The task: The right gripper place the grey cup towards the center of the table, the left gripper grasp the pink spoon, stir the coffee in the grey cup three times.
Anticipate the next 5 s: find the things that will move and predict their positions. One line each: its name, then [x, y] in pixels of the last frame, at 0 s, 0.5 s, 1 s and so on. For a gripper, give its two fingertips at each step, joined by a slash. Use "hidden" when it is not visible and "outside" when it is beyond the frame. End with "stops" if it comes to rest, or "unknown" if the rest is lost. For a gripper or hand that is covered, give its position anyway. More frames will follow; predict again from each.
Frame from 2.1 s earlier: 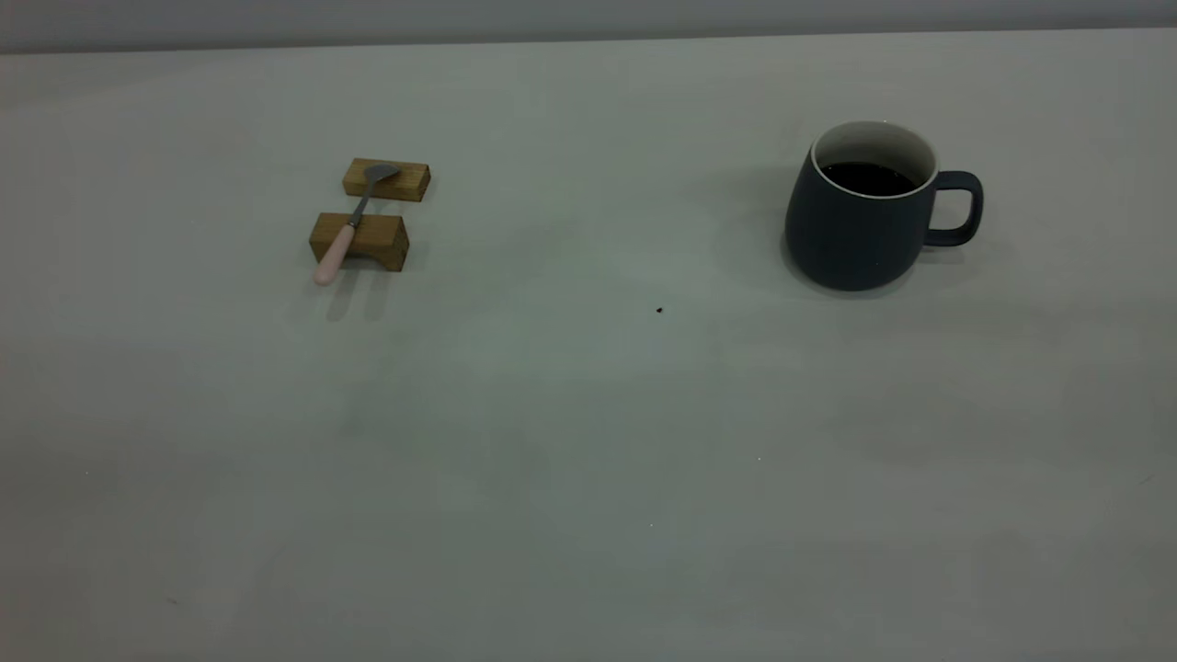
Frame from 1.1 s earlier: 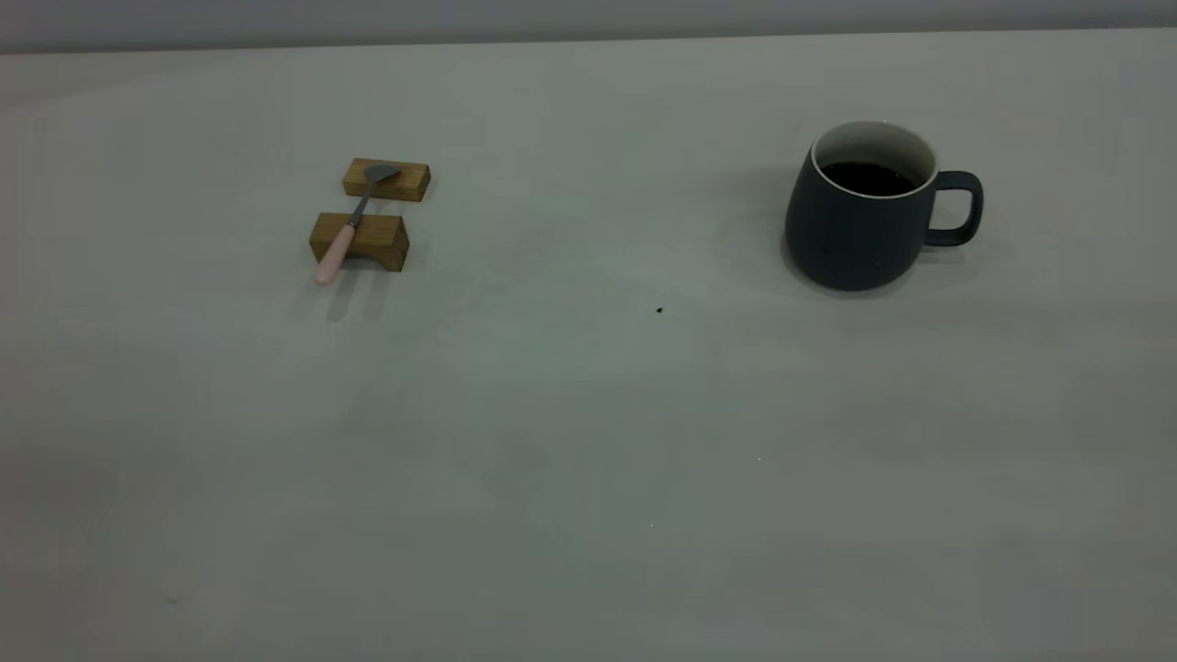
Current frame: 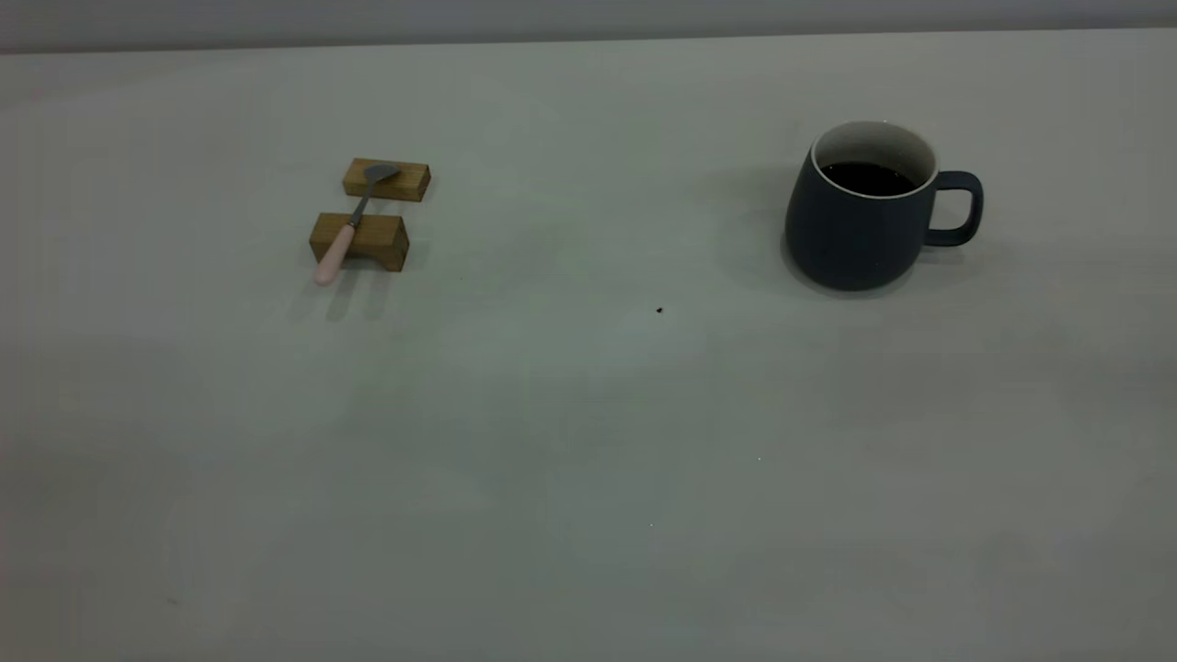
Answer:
dark grey coffee cup: [872, 206] [872, 206] [872, 206] [872, 206] [872, 206] [867, 205] [829, 200] [734, 202] [668, 205] [646, 205] [636, 204]
robot's right gripper: outside outside [1105, 68]/[1153, 26] [1069, 142]/[1078, 96] [979, 153]/[978, 111] [962, 205]/[961, 165] [915, 218]/[916, 179] [797, 223]/[801, 182] [704, 215]/[709, 171] [706, 47]/[727, 6] outside

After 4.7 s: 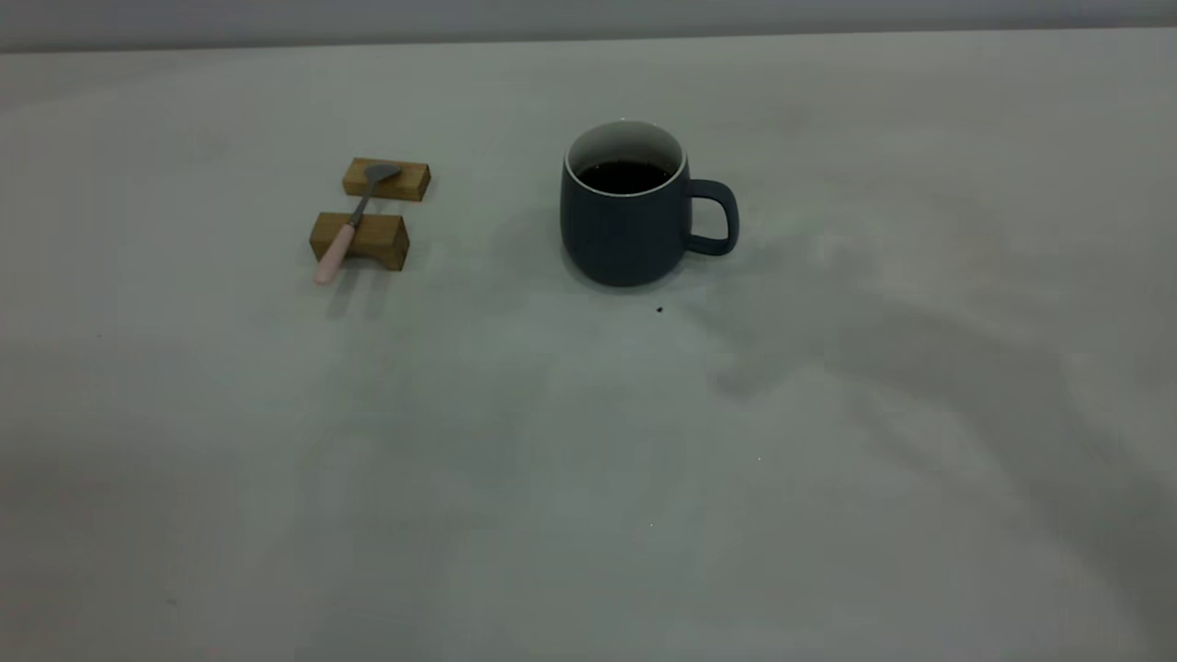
robot's left gripper: outside outside outside outside outside outside outside outside outside [101, 158]/[195, 143] [270, 206]/[346, 194]

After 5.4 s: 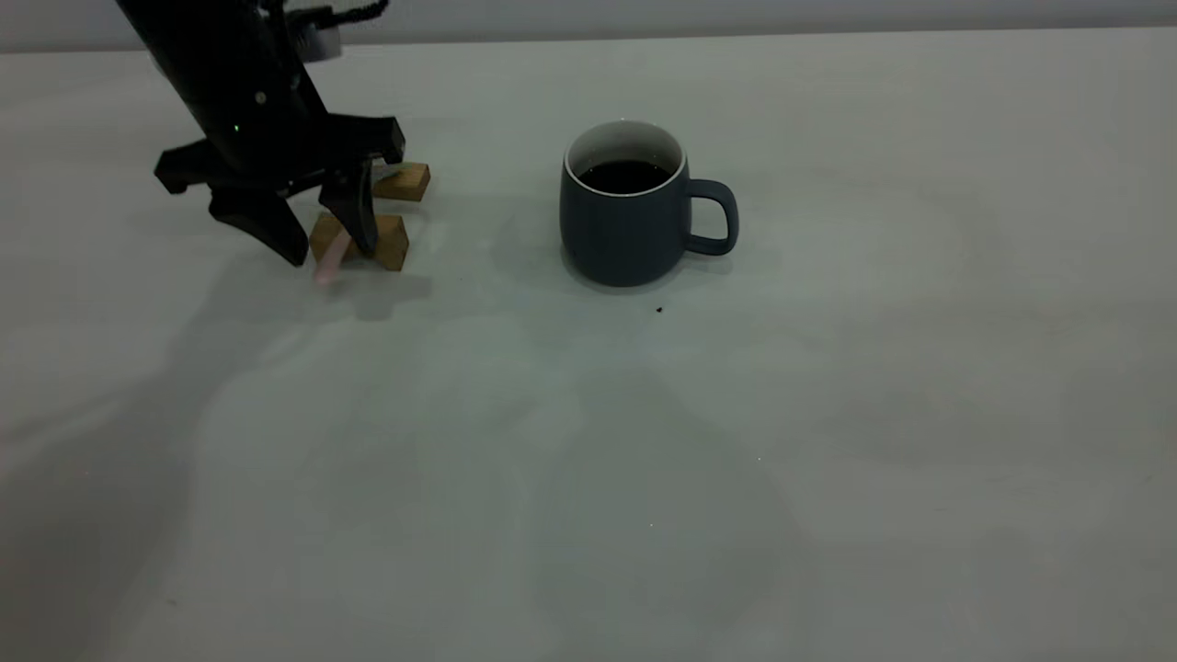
pink-handled spoon: [353, 224] [362, 186] [370, 148] [375, 127] hidden [591, 6] [620, 80] [626, 114] [632, 136] [666, 115] [638, 126]
robot's left gripper: [303, 252]/[374, 243] [316, 286]/[383, 278] [343, 275]/[359, 273] [477, 90]/[490, 76] outside outside [675, 4]/outside [701, 79]/[697, 69] [673, 93]/[668, 84] [720, 74]/[716, 64] [675, 85]/[672, 75]

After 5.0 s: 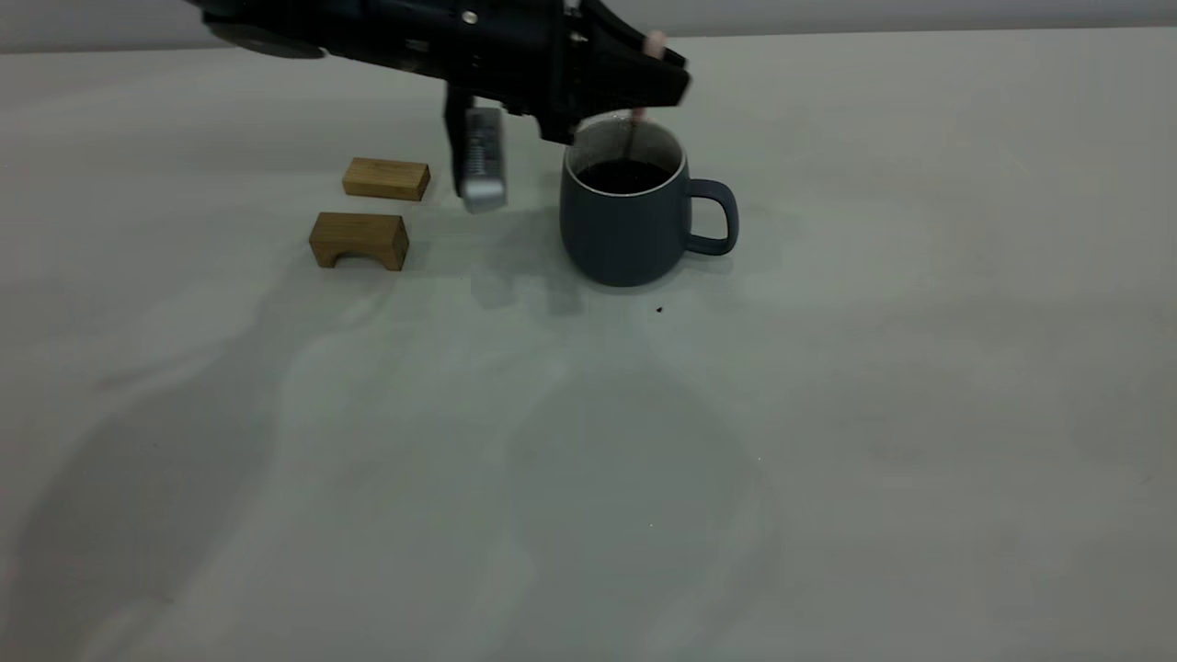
pink-handled spoon: [635, 127] [680, 114] [628, 141] [627, 119] [658, 128] [660, 168] stops
robot's left gripper: [682, 88]/[679, 78] [727, 72]/[723, 62] [688, 109]/[686, 99] [673, 78]/[669, 70] [708, 93]/[706, 84] [698, 134]/[701, 102] [632, 163]/[680, 83] [472, 80]/[526, 47] outside outside outside

